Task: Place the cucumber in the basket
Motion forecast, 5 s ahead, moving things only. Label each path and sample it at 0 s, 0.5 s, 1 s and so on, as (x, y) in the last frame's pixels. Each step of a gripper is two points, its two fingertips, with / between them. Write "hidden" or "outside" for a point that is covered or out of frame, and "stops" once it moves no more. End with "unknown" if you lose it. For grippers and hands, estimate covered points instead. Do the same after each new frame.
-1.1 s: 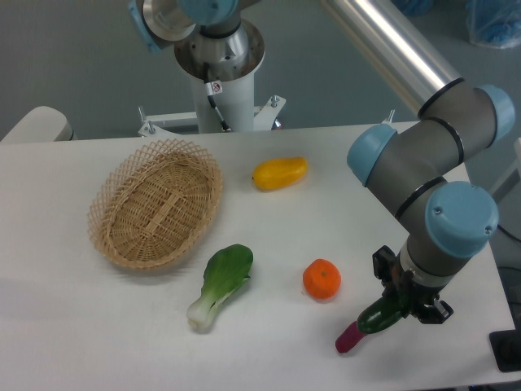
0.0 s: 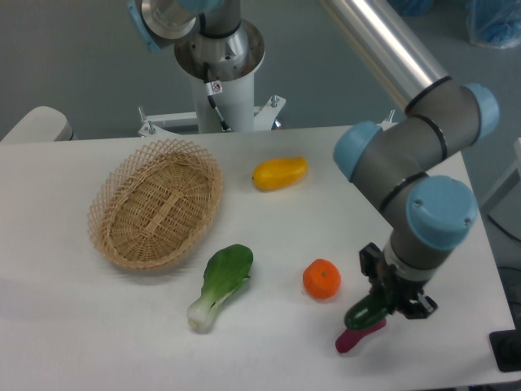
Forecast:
dark green cucumber: (382, 301) (321, 251) (261, 201) (211, 181) (169, 185) (160, 204) (159, 209) stops
gripper: (394, 307)/(387, 301) (333, 253)/(328, 248) (263, 202)/(260, 196) (216, 171)/(214, 164) (170, 195)/(168, 189) (163, 210)/(151, 183) (171, 223)/(154, 187) (228, 258)/(201, 222) (282, 282)/(253, 244) (368, 303)/(334, 264) (387, 310)/(352, 271)

